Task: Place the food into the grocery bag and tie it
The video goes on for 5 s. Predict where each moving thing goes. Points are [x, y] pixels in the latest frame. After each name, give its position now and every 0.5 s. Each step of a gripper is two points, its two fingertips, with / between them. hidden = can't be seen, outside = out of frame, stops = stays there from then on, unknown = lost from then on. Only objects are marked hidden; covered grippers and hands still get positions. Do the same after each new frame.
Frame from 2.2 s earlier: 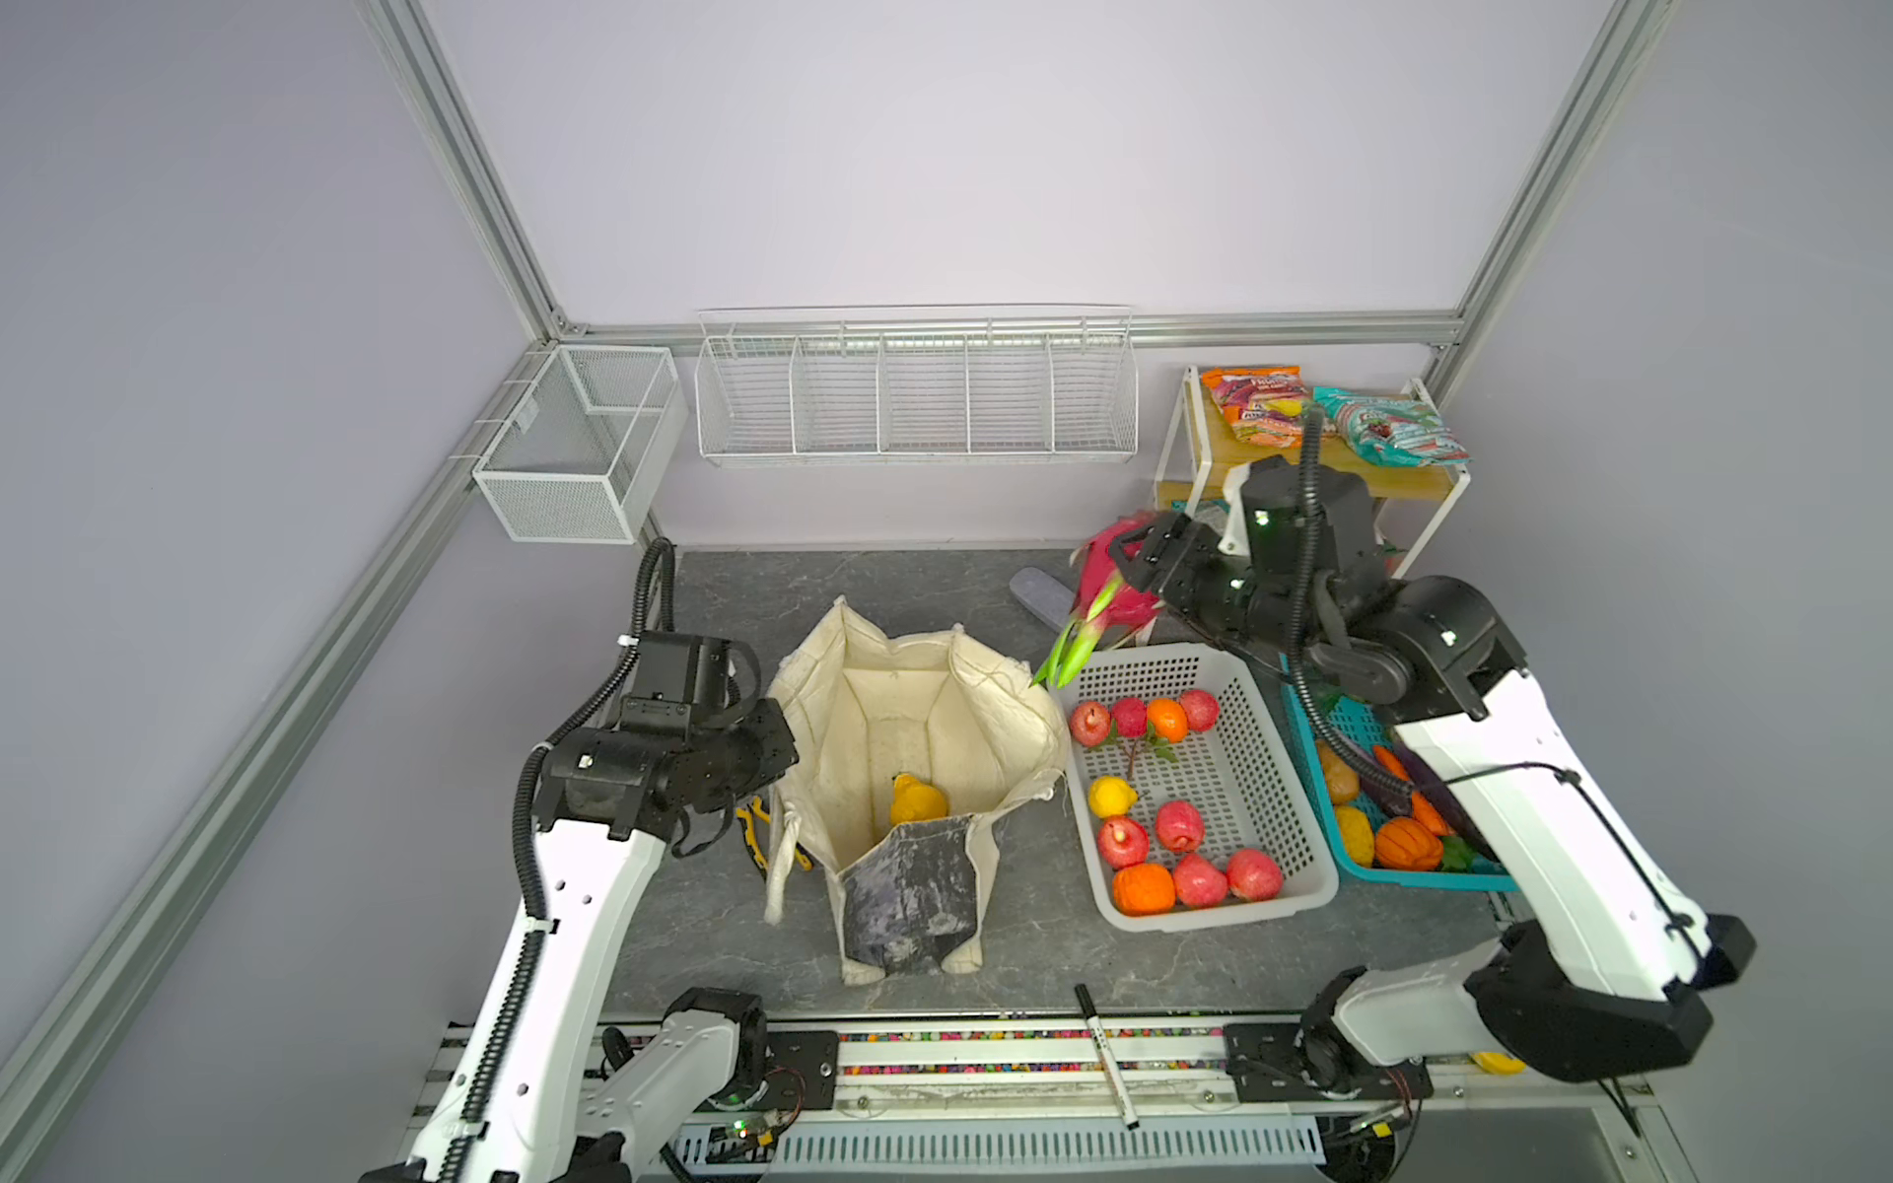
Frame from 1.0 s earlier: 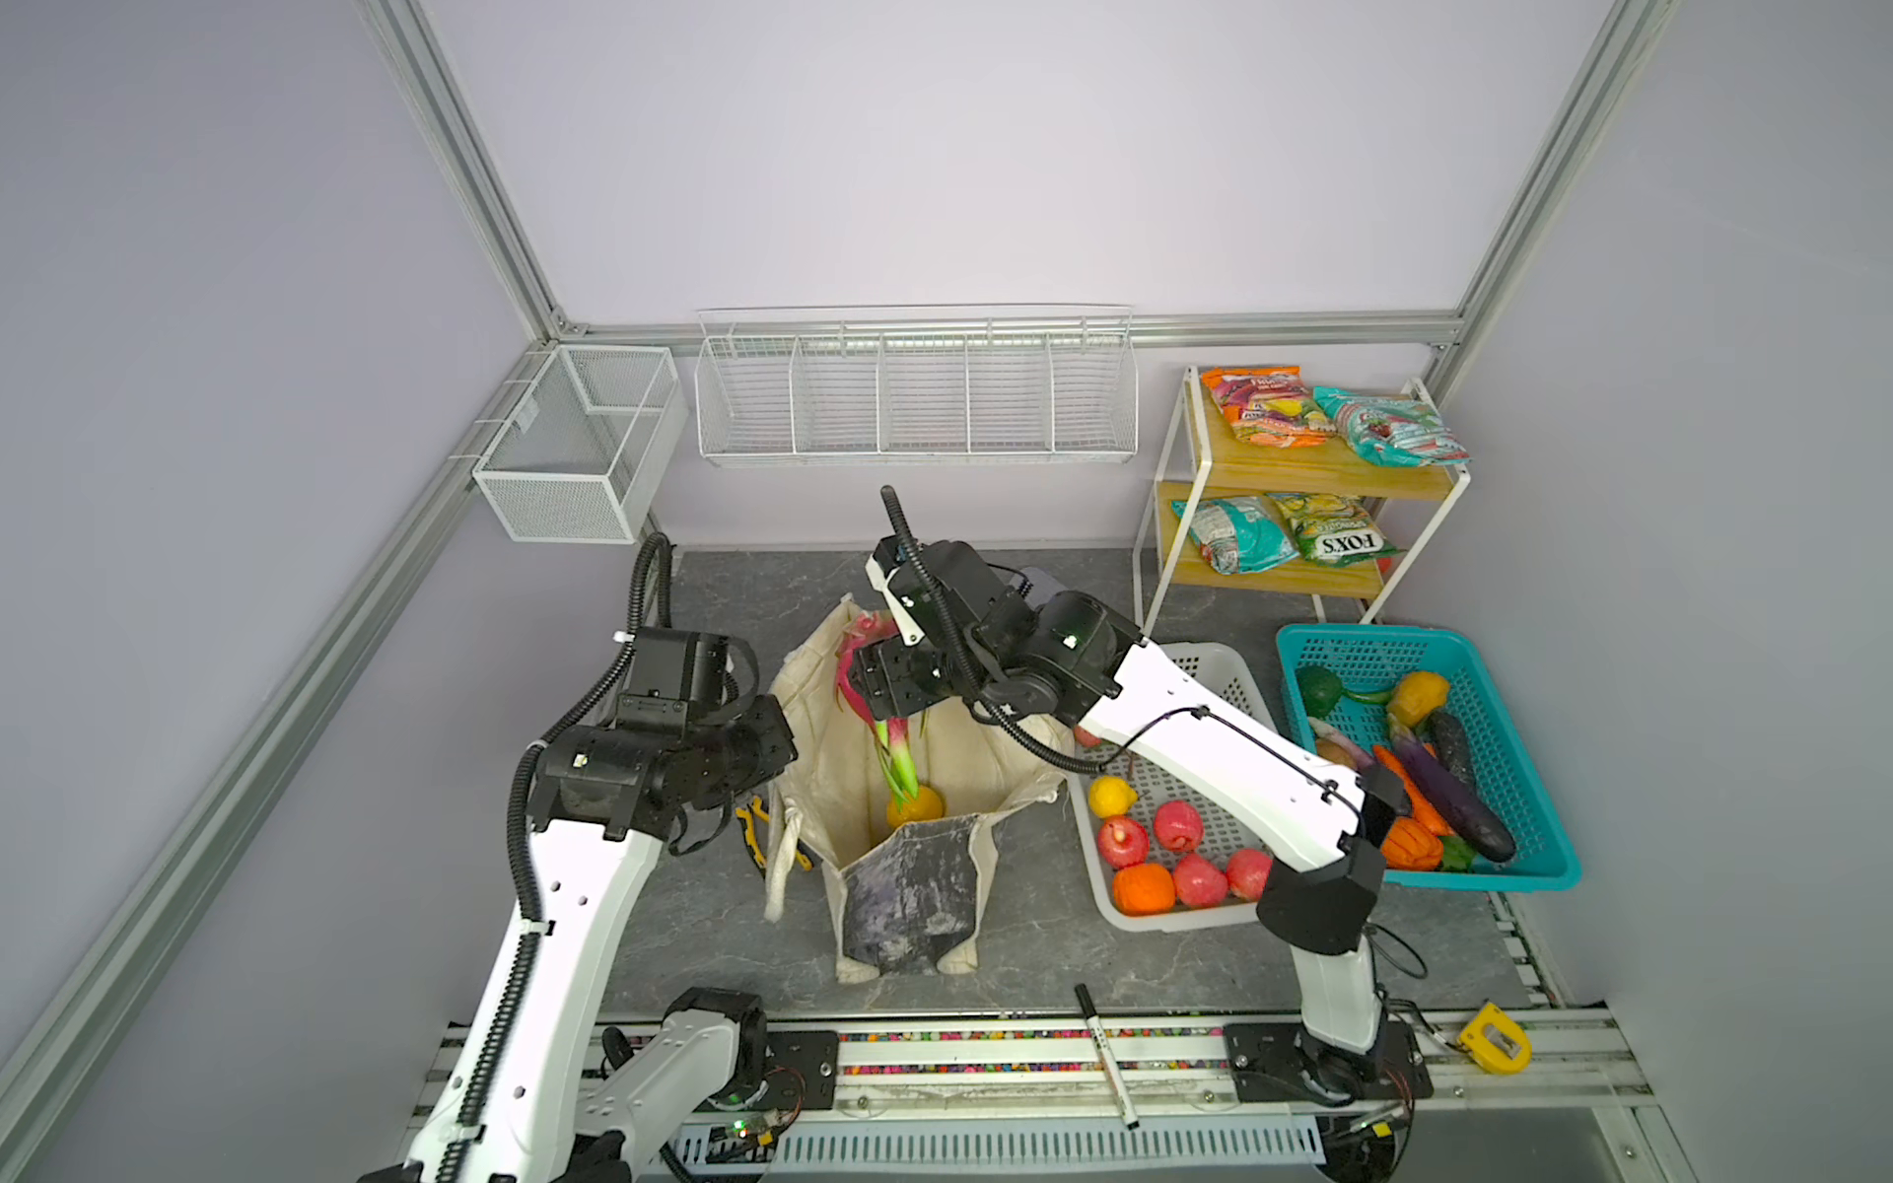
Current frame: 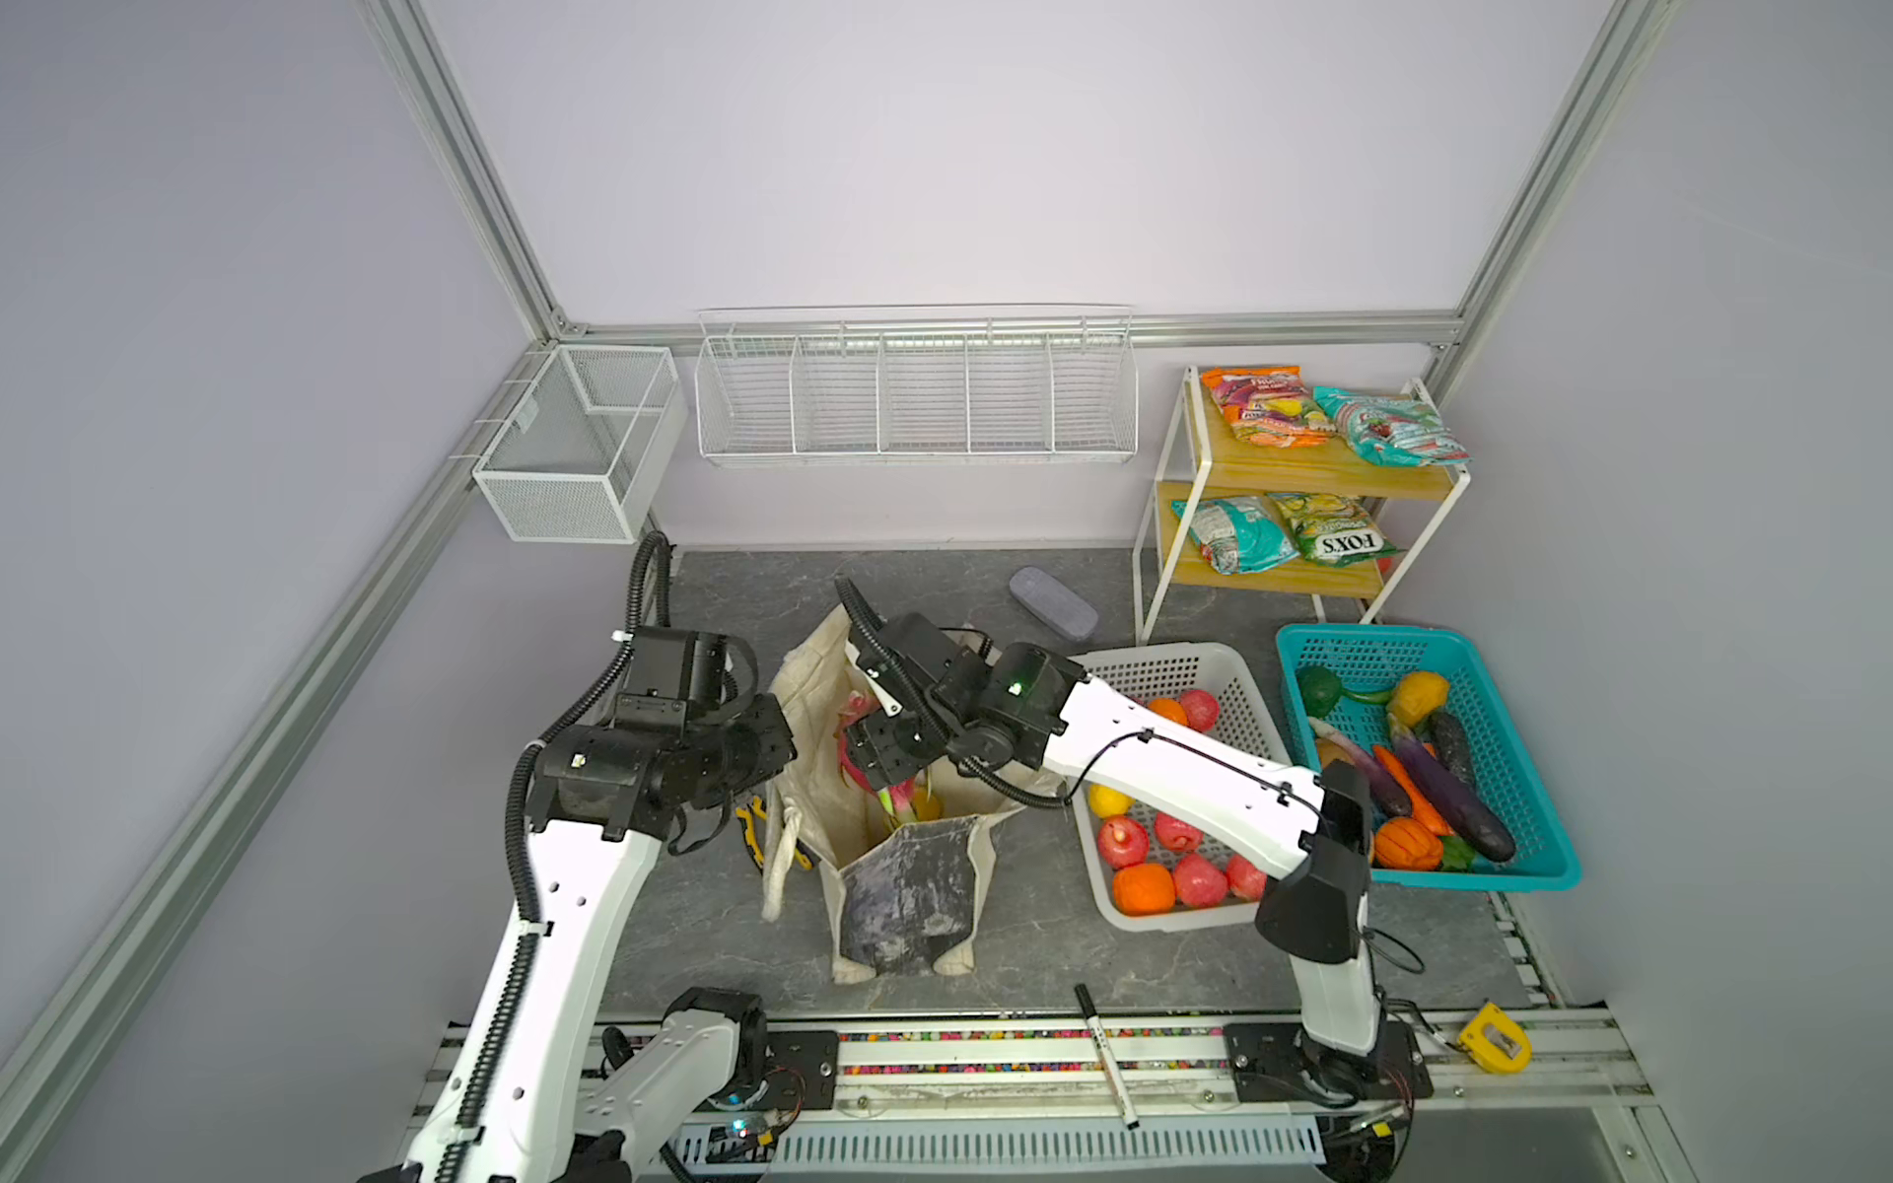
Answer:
pink dragon fruit with green stem: [870, 754] [879, 780] [886, 789] [882, 779] [875, 765] [864, 721] [870, 704] [898, 751] [904, 776] [887, 771] [868, 764]
robot's right gripper: [853, 752]/[907, 721] [852, 784]/[904, 755] [864, 792]/[920, 762] [857, 793]/[917, 762] [856, 790]/[915, 758] [834, 732]/[897, 697] [837, 669]/[907, 632] [886, 785]/[944, 749] [874, 783]/[934, 747] [869, 770]/[925, 729] [858, 788]/[899, 723]

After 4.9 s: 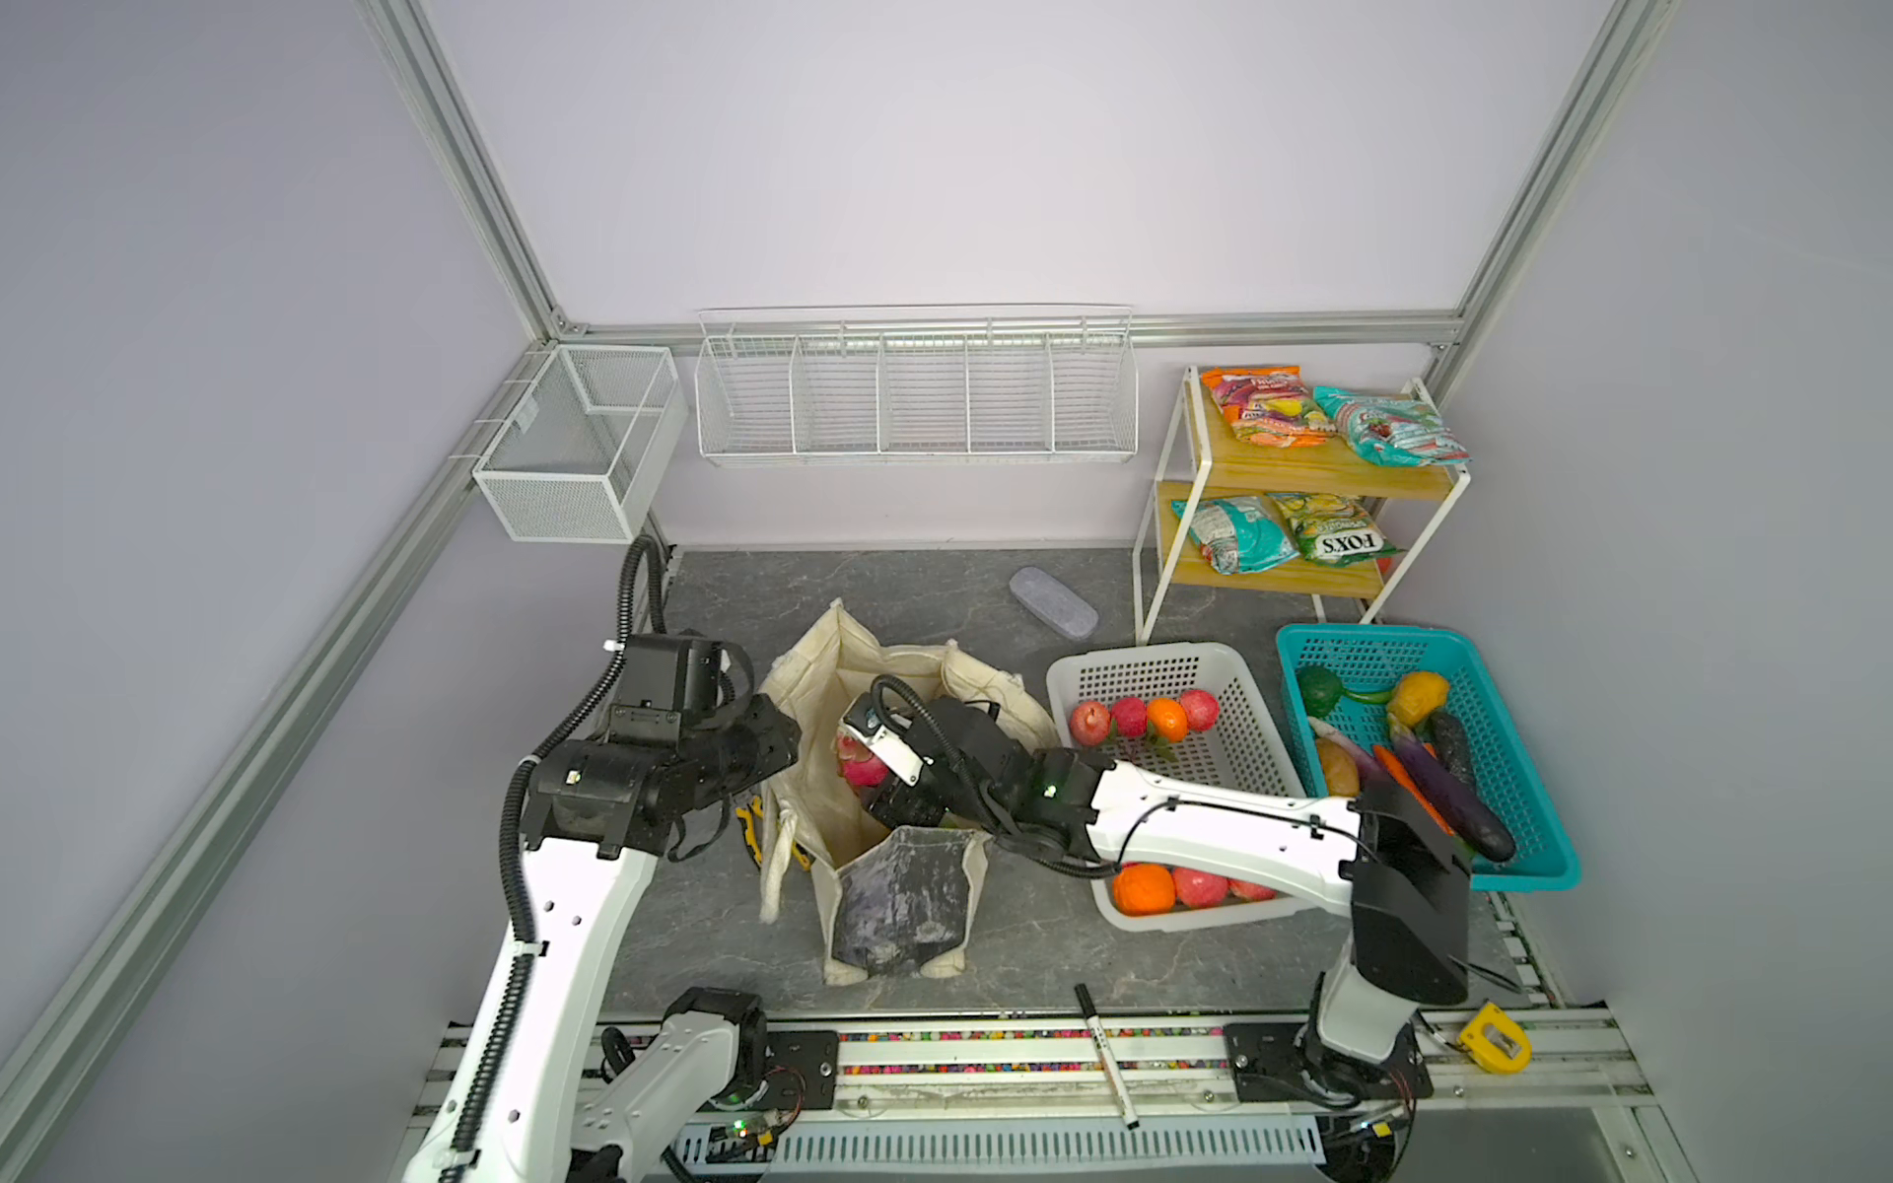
pink dragon fruit with green stem: [870, 766] [864, 757] [889, 745] [914, 733] [916, 736] [905, 760] [889, 764] [871, 762] [858, 758] stops
robot's left gripper: [769, 746]/[798, 730] [753, 738]/[829, 699] [786, 714]/[864, 682] [847, 730]/[917, 698] [865, 738]/[929, 704] [877, 756]/[932, 731] [849, 781]/[904, 764] [834, 766]/[908, 748] [778, 704]/[861, 681] [682, 758]/[769, 708] [687, 805]/[757, 755]
robot's right gripper: [858, 787]/[901, 724] [851, 776]/[892, 710] [887, 744]/[932, 683] [893, 754]/[936, 693] [894, 755]/[937, 695] [891, 769]/[931, 709] [877, 794]/[912, 730] [883, 784]/[918, 715] [962, 698]/[1014, 638] [1113, 642]/[1188, 629] [1175, 701]/[1252, 718]

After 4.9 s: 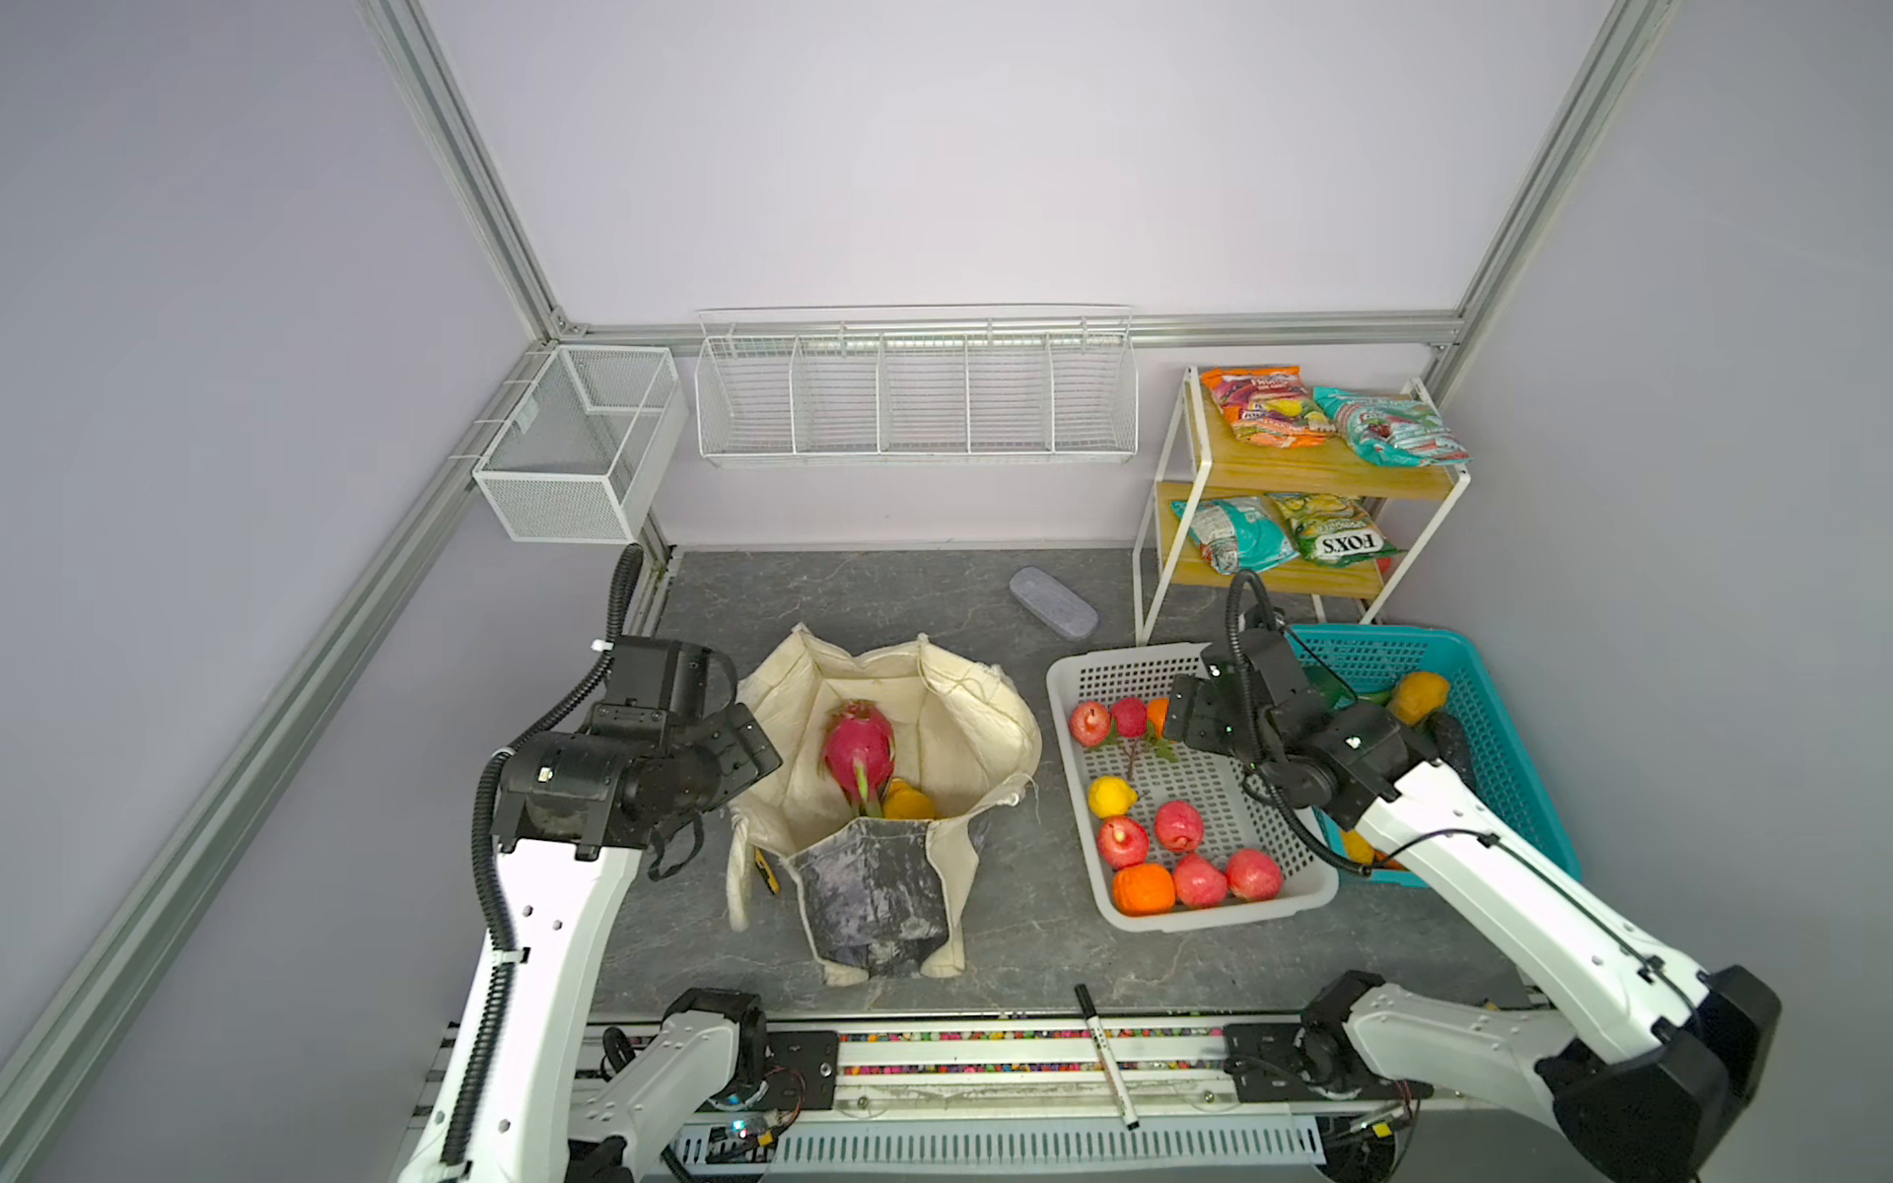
red apple: [1180, 828] [1180, 828] [1180, 828] [1180, 828] [1180, 828] [1070, 757] [952, 680] [867, 751] [858, 751] hidden hidden
robot's left gripper: [684, 802]/[760, 750] [728, 804]/[745, 792] [744, 793]/[746, 791] [748, 790]/[750, 789] [750, 788]/[752, 787] [757, 780]/[759, 778] [765, 759]/[767, 757] stops
robot's right gripper: [1175, 695]/[1253, 711] [1171, 727]/[1246, 751] [1171, 790]/[1247, 825] [1151, 810]/[1211, 838] [1158, 816]/[1204, 836] [1135, 708]/[1180, 721] [936, 690]/[974, 665] [846, 768]/[875, 733] [841, 772]/[868, 736] [854, 797]/[877, 760] [857, 816]/[882, 775]

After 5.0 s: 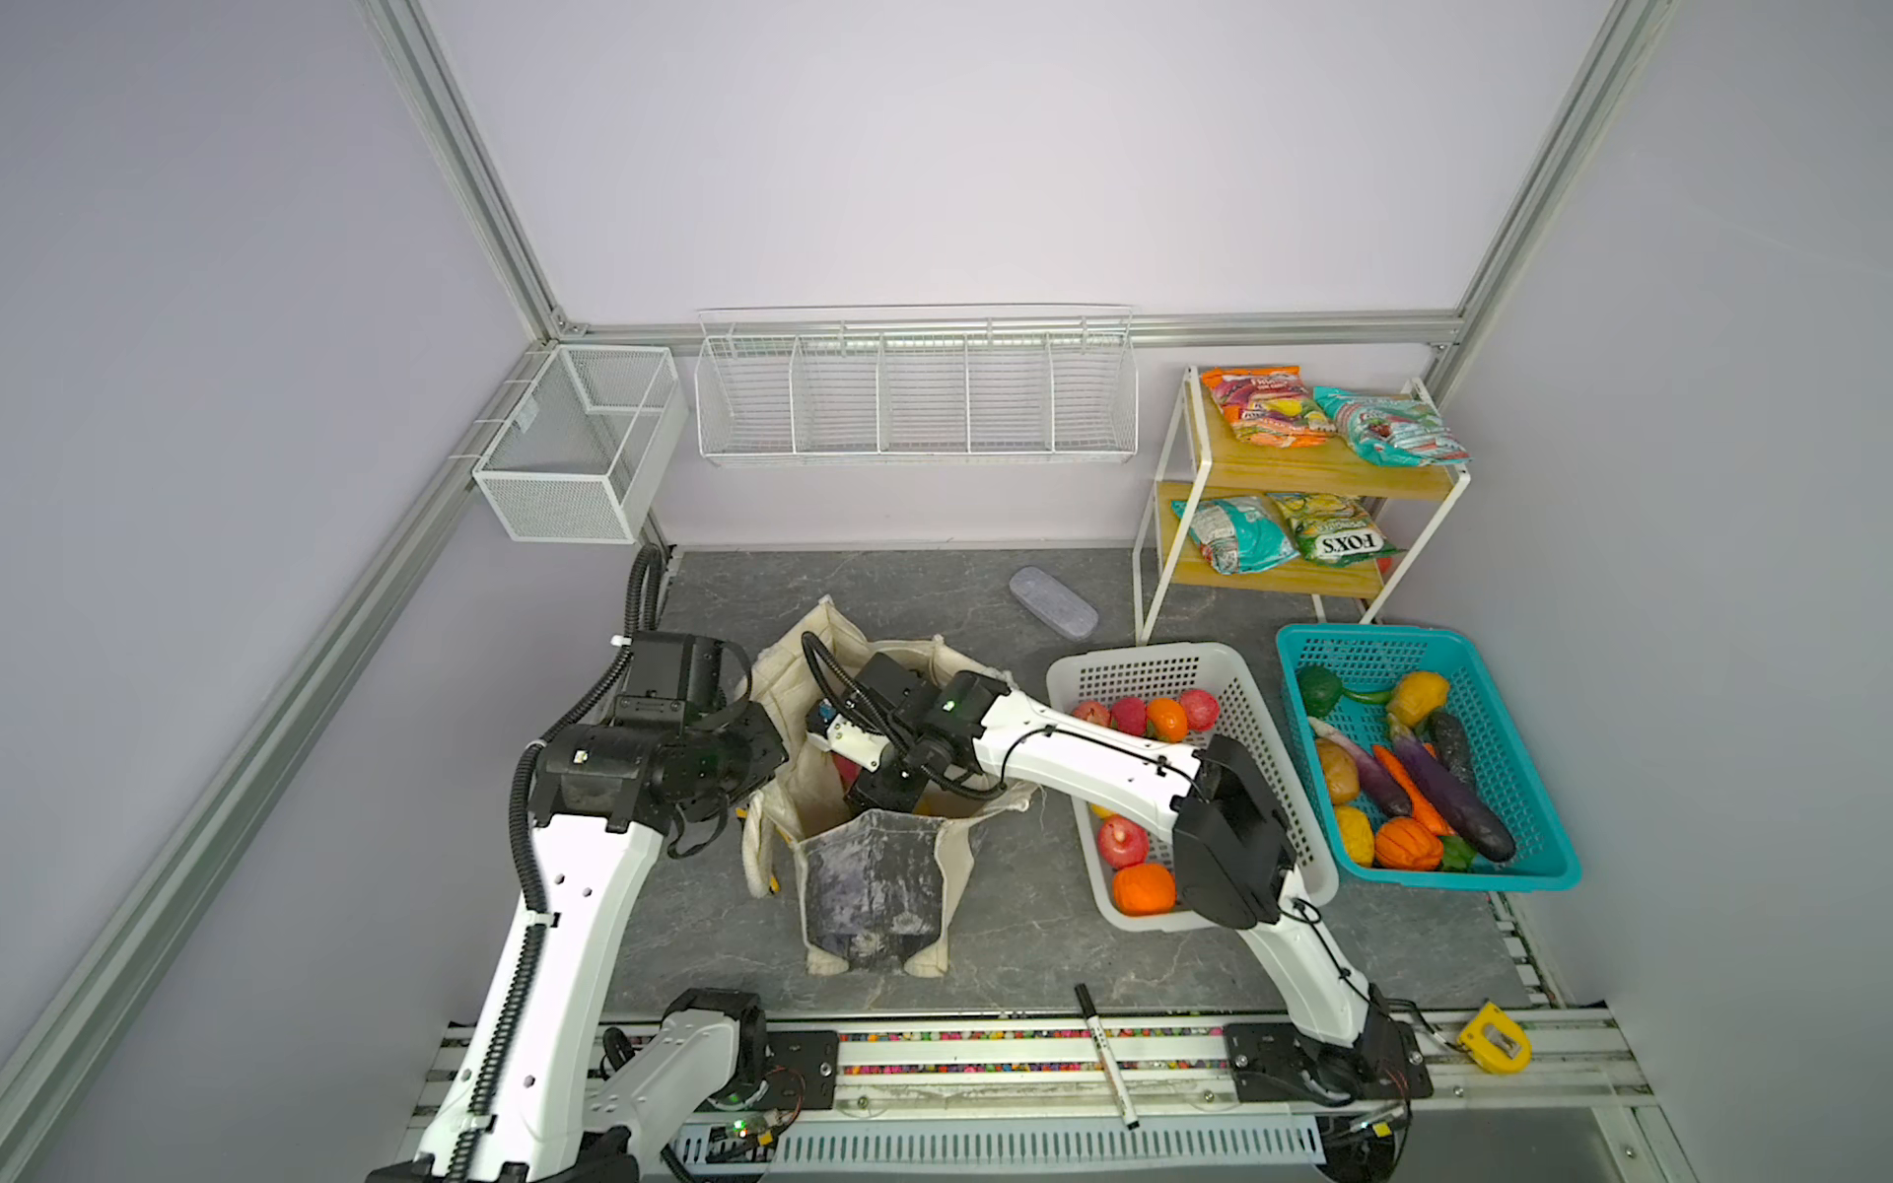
orange with green leaves: [1165, 722] hidden hidden [1165, 722] [1165, 722] [1165, 722] [1165, 722] [1168, 720] [1173, 717] [1181, 701] [1198, 662]
robot's right gripper: [857, 816]/[882, 775] [844, 802]/[879, 746] [834, 683]/[881, 624] [999, 574]/[1069, 533] [1192, 618]/[1263, 638] [1210, 673]/[1266, 729] [1160, 696]/[1206, 753] [1145, 688]/[1185, 743] [1152, 692]/[1182, 738] [1163, 693]/[1186, 729] [1185, 649]/[1211, 688]

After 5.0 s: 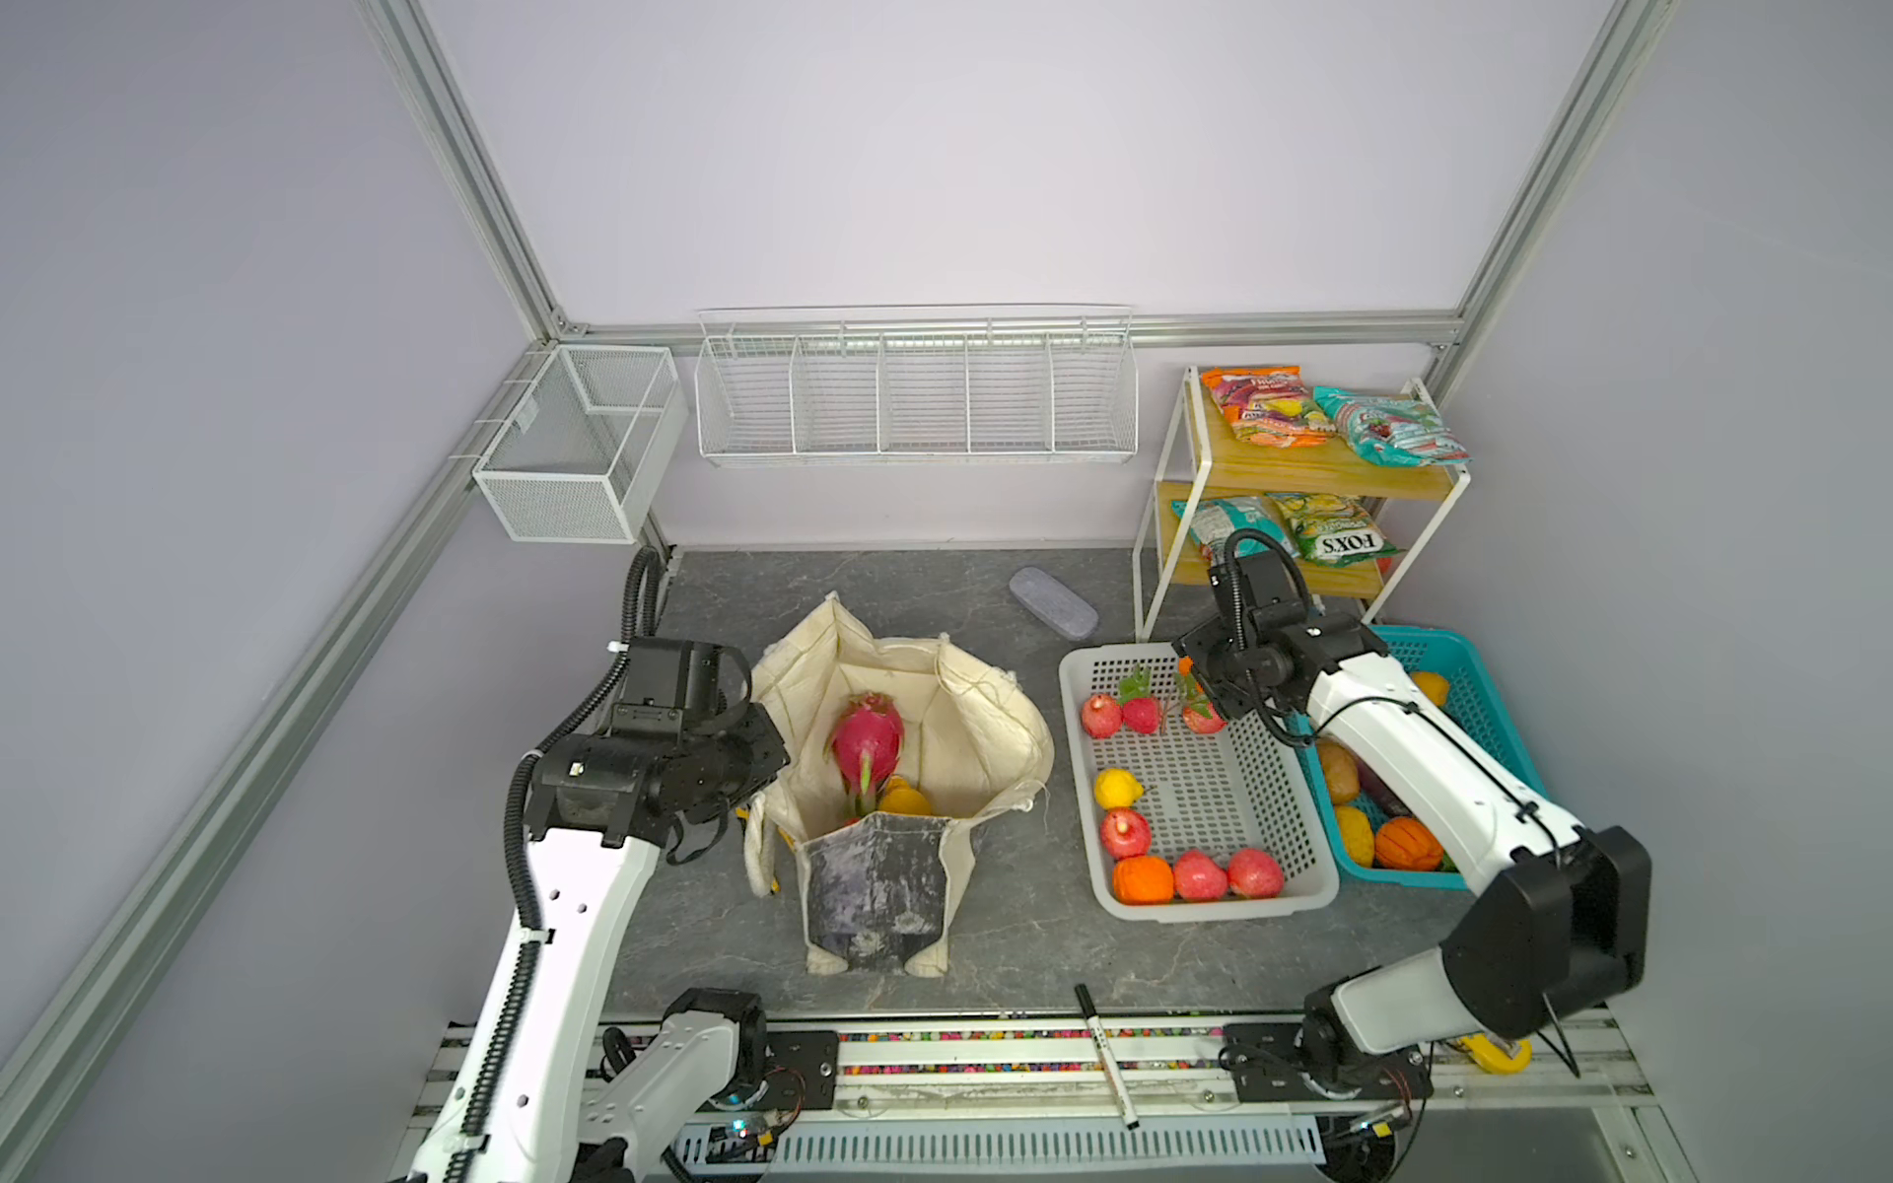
orange with green leaves: [1198, 662] [1092, 571] [910, 655] [852, 718] [869, 771] [879, 796] [881, 799] [887, 787] stops
robot's right gripper: [1185, 649]/[1211, 688] [1077, 558]/[1115, 585] [824, 676]/[867, 660] [838, 726]/[877, 700] [853, 775]/[887, 745] [864, 801]/[902, 770] [867, 816]/[916, 772] [862, 781]/[909, 731] [887, 695]/[942, 644] [1057, 569]/[1130, 534] [1343, 613]/[1418, 651]

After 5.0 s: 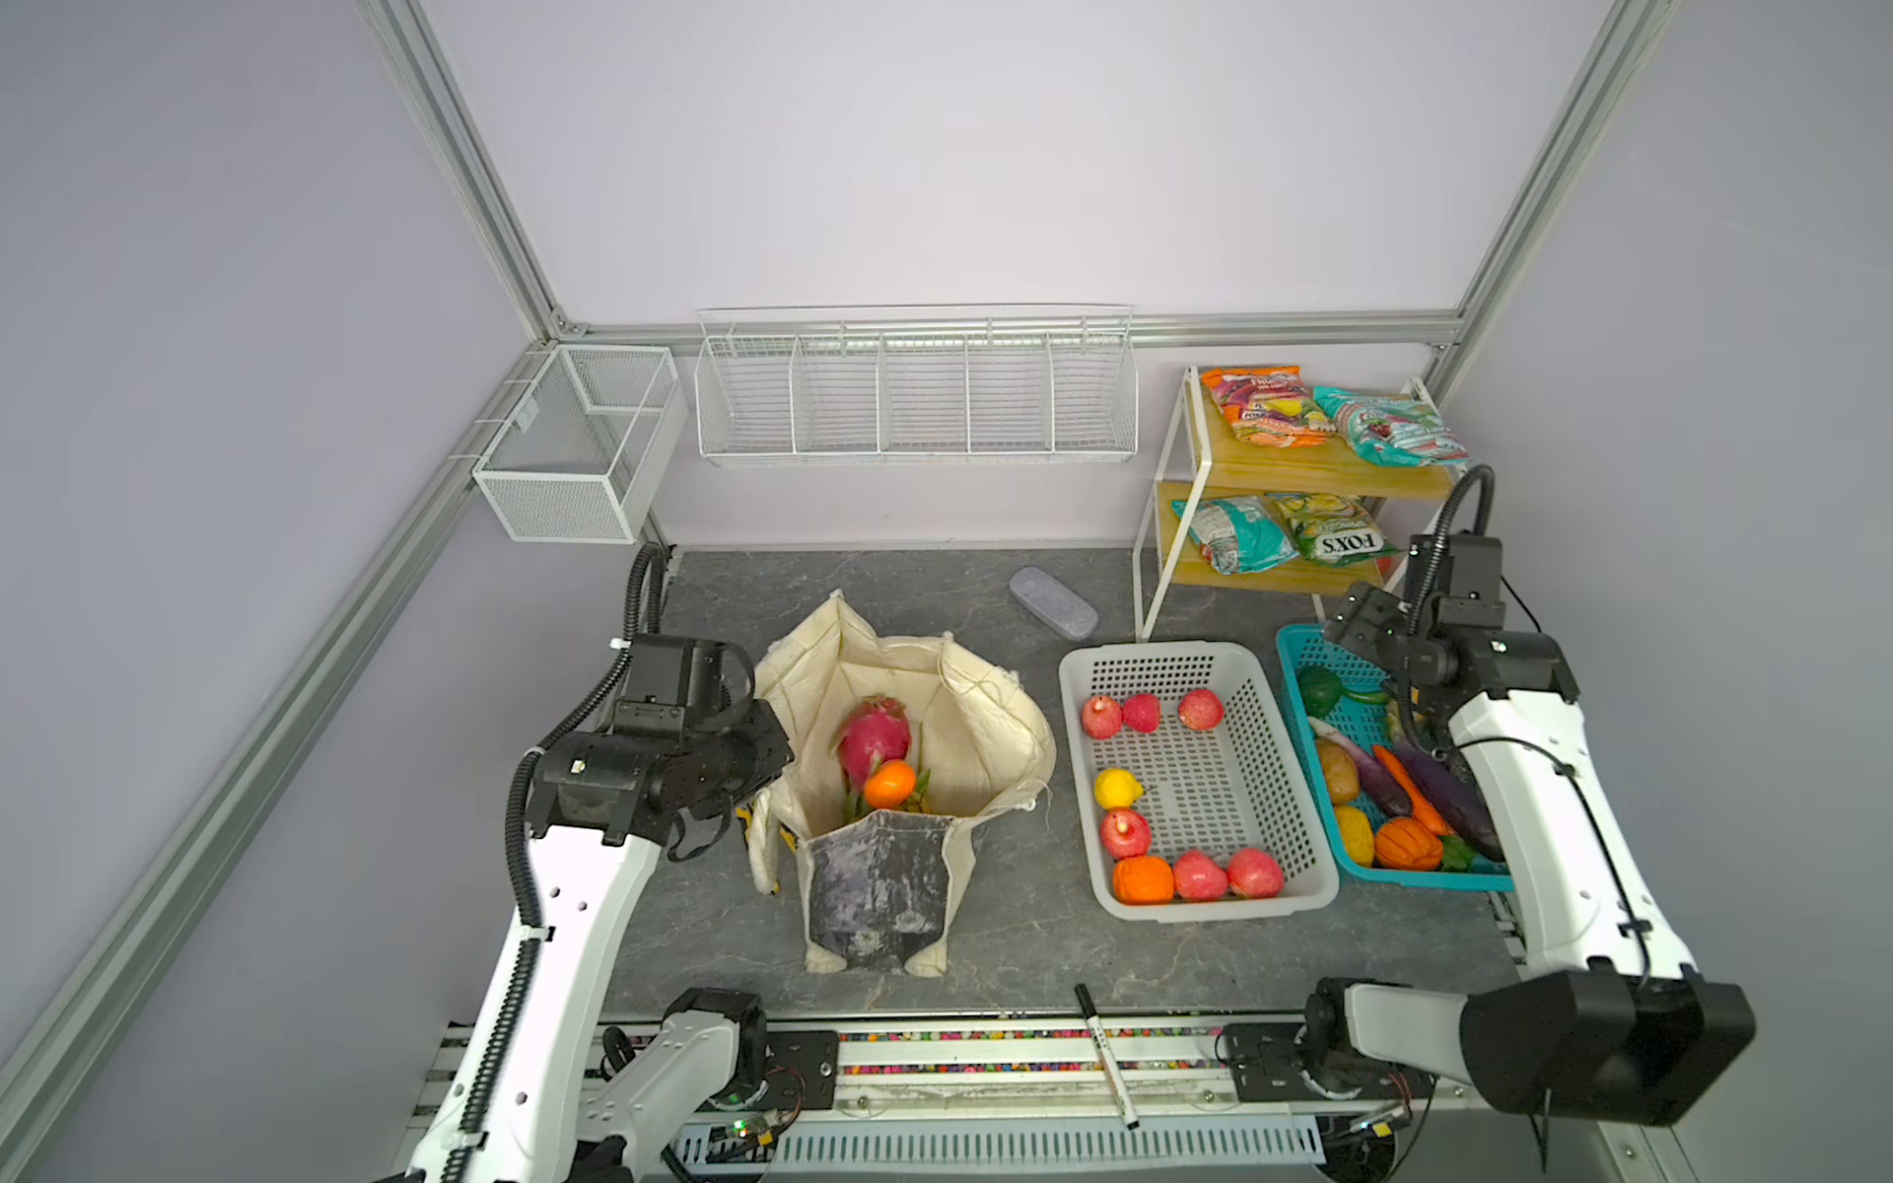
dark green avocado: [1319, 689] [1319, 689] [1319, 689] [1319, 689] [1320, 690] [1298, 671] [1165, 625] [992, 631] [895, 706] [867, 751] [868, 767]
robot's right gripper: [1344, 613]/[1418, 651] [1336, 652]/[1386, 708] [1316, 659]/[1367, 708] [1304, 668]/[1348, 712] [1301, 674]/[1334, 708] [1324, 647]/[1354, 679] [1215, 576]/[1246, 600] [967, 623]/[996, 629] [867, 710]/[901, 709] [846, 751]/[882, 745] [852, 778]/[888, 765]

